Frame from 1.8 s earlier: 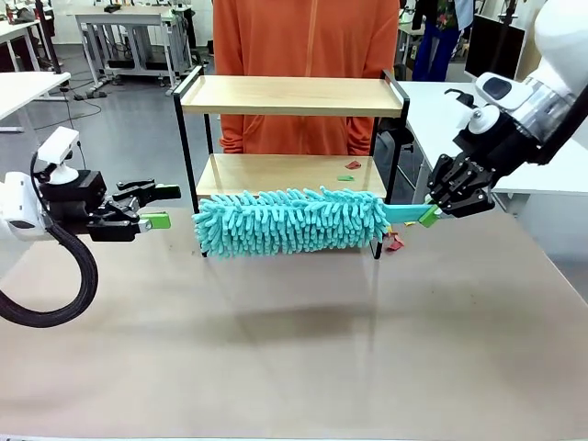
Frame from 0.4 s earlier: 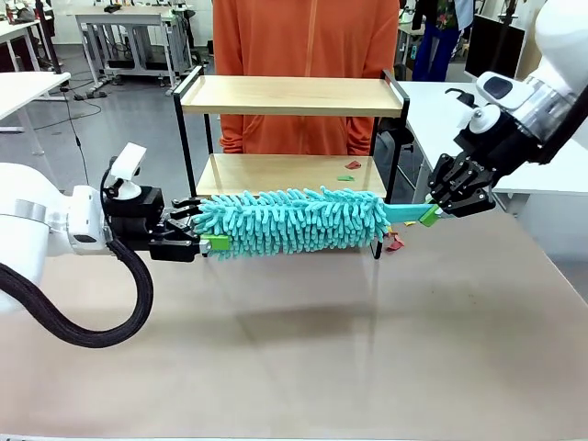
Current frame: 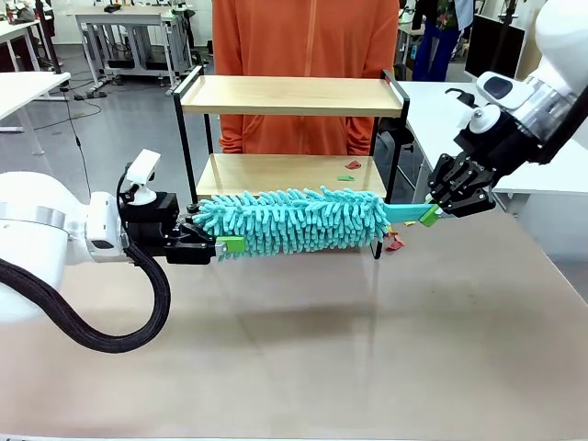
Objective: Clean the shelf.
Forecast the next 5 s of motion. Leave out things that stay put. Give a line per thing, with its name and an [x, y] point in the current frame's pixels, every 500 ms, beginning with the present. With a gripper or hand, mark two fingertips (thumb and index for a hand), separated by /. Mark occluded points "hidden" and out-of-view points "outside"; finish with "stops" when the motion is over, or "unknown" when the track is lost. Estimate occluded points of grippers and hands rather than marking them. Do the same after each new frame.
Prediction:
turquoise microfiber duster: [311, 220] [311, 220] [312, 222] [313, 219] [314, 222] [314, 223] [314, 223] [308, 198] [252, 134] [139, 71] [26, 7]
robot's left gripper: [245, 245]/[250, 216] [256, 242]/[259, 219] [261, 235]/[262, 227] [261, 229]/[262, 223] [261, 231]/[262, 225] [261, 231]/[263, 225] [262, 231]/[263, 225] [261, 230]/[262, 223] [229, 126]/[229, 121] [126, 12]/[121, 8] outside
robot's right gripper: [418, 220]/[420, 224] [418, 220]/[421, 224] [418, 221]/[421, 225] [419, 221]/[422, 225] [417, 215]/[427, 228] [443, 143]/[459, 172] [550, 88]/[565, 121] [571, 100]/[584, 131] stops

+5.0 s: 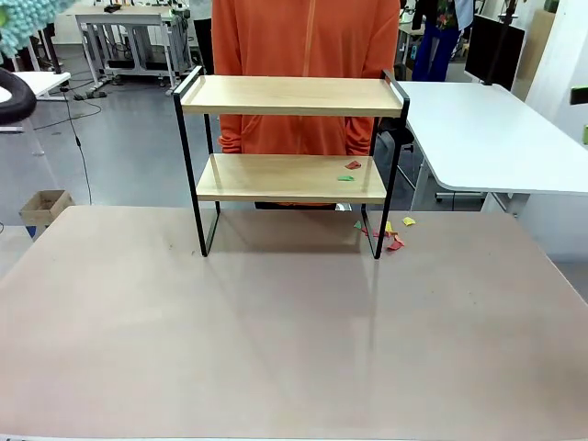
turquoise microfiber duster: [26, 7] [23, 52] [38, 108] [57, 148] [56, 146] [56, 146] [61, 144] [61, 139] [63, 150] [65, 147] [74, 144]
human hand: outside outside outside outside [168, 180]/[177, 191] [71, 107]/[92, 147] [85, 112]/[107, 136] [85, 106]/[108, 131] [91, 110]/[112, 134] [96, 108]/[115, 133] [105, 107]/[123, 131]
robot's left gripper: outside outside [14, 129]/[6, 129] [40, 160]/[32, 161] [37, 158]/[30, 159] [37, 158]/[30, 159] [41, 157]/[25, 159] [38, 138]/[15, 142] outside outside outside

